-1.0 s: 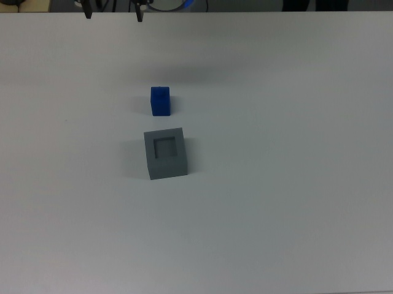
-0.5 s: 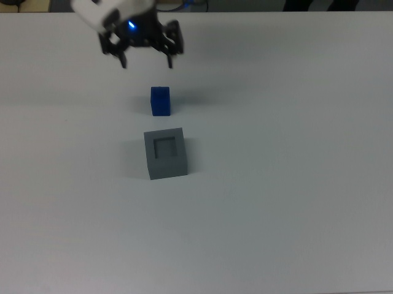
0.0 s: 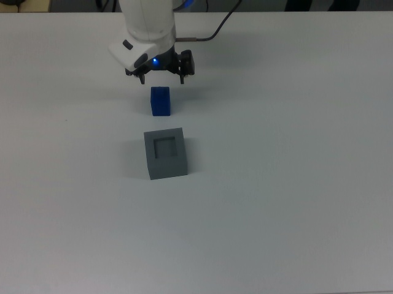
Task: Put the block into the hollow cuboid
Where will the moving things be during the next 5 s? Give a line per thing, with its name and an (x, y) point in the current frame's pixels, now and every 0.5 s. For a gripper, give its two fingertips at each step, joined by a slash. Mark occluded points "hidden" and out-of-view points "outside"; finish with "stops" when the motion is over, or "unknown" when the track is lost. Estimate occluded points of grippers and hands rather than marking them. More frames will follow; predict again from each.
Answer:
blue block: (160, 101) (160, 101) (161, 99) (150, 86) (154, 128) (160, 140) (164, 147) (165, 144) (164, 140) (163, 139) (162, 138)
gripper: (146, 82)/(182, 81) (150, 95)/(179, 95) (153, 95)/(172, 95) (140, 82)/(162, 81) (143, 120)/(164, 118) (149, 133)/(170, 130) (153, 142)/(175, 139) (155, 138)/(176, 136) (155, 135)/(176, 132) (151, 134)/(172, 133) (150, 134)/(173, 133)

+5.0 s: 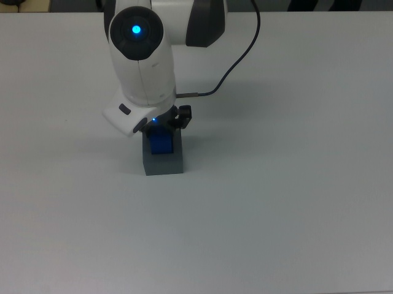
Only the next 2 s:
gripper: (151, 134)/(172, 133) (133, 122)/(173, 120) (95, 40)/(143, 43) (92, 28)/(139, 32) (96, 30)/(142, 33)

